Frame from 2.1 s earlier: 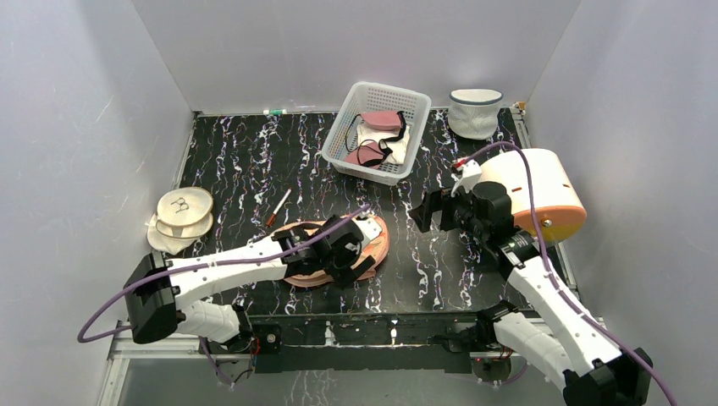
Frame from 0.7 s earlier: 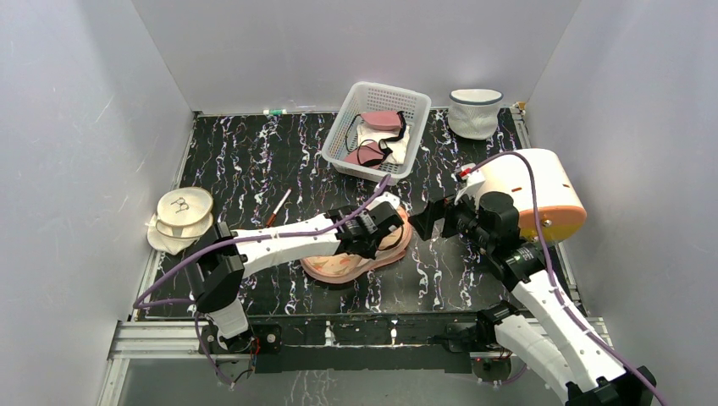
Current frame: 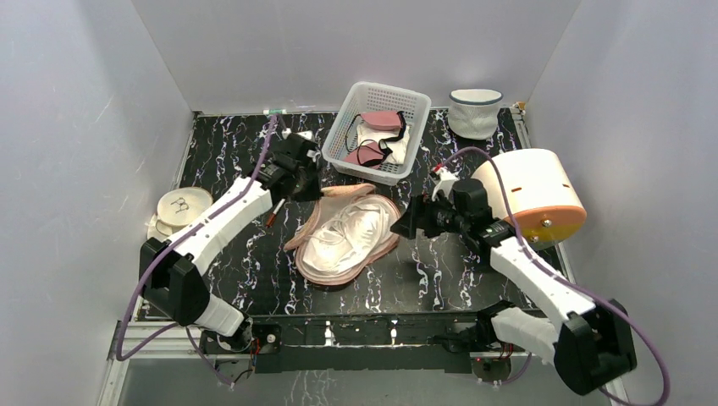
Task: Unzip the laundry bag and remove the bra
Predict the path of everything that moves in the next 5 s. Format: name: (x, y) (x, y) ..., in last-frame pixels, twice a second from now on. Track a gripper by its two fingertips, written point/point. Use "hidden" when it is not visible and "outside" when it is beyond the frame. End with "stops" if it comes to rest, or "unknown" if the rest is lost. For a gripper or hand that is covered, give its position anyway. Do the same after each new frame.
peach patterned laundry bag: (343, 236) (328, 229) (318, 225) (317, 224) (317, 224) (320, 227) stops
robot's left gripper: (318, 195)/(318, 195) (289, 198)/(290, 197) (258, 195)/(280, 188) (269, 165)/(298, 157) (298, 214)/(321, 209) (316, 260)/(340, 254) (327, 242)/(352, 238) (316, 200)/(341, 193) (313, 194)/(334, 180) (316, 173)/(336, 162) (295, 128)/(321, 127)
robot's right gripper: (392, 228)/(410, 224) (371, 238)/(388, 238) (372, 232)/(386, 235) (371, 217)/(379, 219) (364, 221)/(380, 224) (372, 228)/(391, 230) (375, 231)/(393, 232) (374, 234)/(391, 235) (373, 234)/(387, 235) (370, 231)/(382, 231) (370, 211)/(377, 212)

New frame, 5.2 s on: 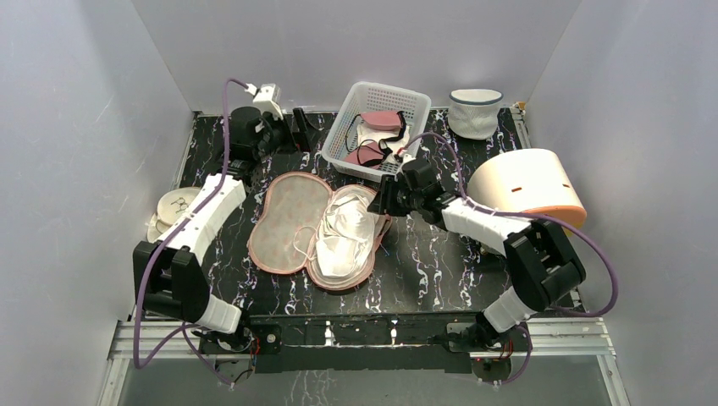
white bra: (343, 237) (343, 237) (343, 236) (344, 233) (349, 216) (354, 169) (368, 116) (377, 119) (380, 135) (384, 138) (385, 137)
robot's left gripper: (294, 131)/(321, 132) (296, 138)/(322, 141) (300, 140)/(325, 143) (301, 140)/(326, 143) (301, 141)/(326, 143) (299, 141)/(325, 143) (276, 141)/(305, 138) (277, 144)/(306, 140) (279, 144)/(307, 141) (284, 146)/(312, 142) (320, 175)/(347, 176)
robot's right gripper: (370, 209)/(377, 209) (364, 204)/(370, 205) (365, 206)/(365, 206) (358, 190)/(358, 190) (356, 173)/(356, 173) (356, 114)/(356, 114) (379, 54)/(379, 54) (365, 77)/(365, 77) (396, 112)/(396, 112) (395, 123)/(418, 127) (397, 219)/(421, 214)

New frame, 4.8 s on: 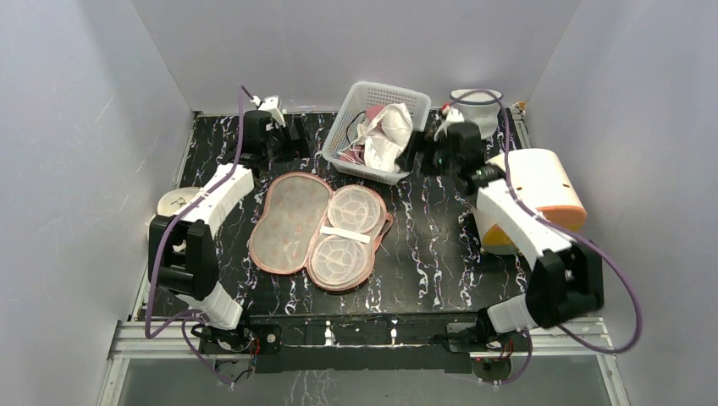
peach patterned laundry bag: (319, 231) (319, 231) (319, 231) (319, 231) (319, 231) (320, 232) (320, 232) (321, 231) (318, 228) (331, 232) (346, 242)
robot's left gripper: (289, 149)/(316, 145) (308, 197)/(336, 197) (260, 211)/(290, 208) (261, 209)/(286, 211) (271, 206)/(274, 206) (279, 199)/(298, 199) (262, 203)/(289, 202) (273, 212)/(285, 212) (276, 205)/(276, 205) (332, 206)/(332, 206) (366, 231)/(370, 232)
robot's right gripper: (397, 160)/(421, 161) (400, 218)/(424, 210) (397, 222)/(420, 212) stops

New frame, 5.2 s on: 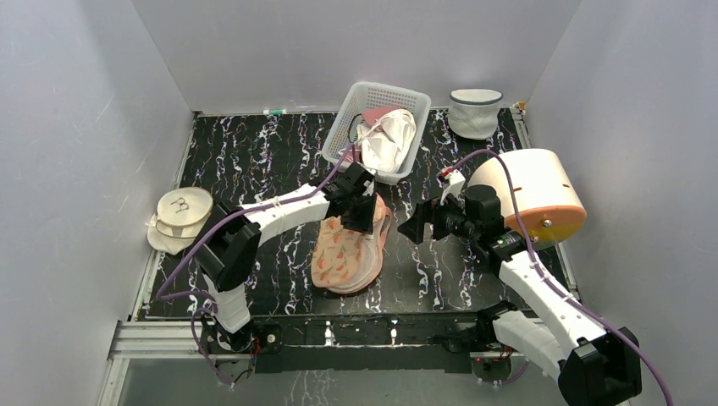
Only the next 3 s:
peach patterned laundry bag: (350, 246) (350, 247) (302, 251) (260, 253) stops
robot's left gripper: (366, 231)/(372, 232) (372, 231)/(392, 234) (343, 238)/(369, 240) (287, 235)/(314, 228) (264, 225)/(292, 215) (274, 188)/(302, 181) (301, 138)/(335, 148)
robot's right gripper: (399, 227)/(422, 217) (403, 222)/(426, 212) (403, 222)/(426, 212) (403, 222)/(426, 212) (402, 223)/(426, 213) (403, 223)/(427, 214) (436, 177)/(469, 170)

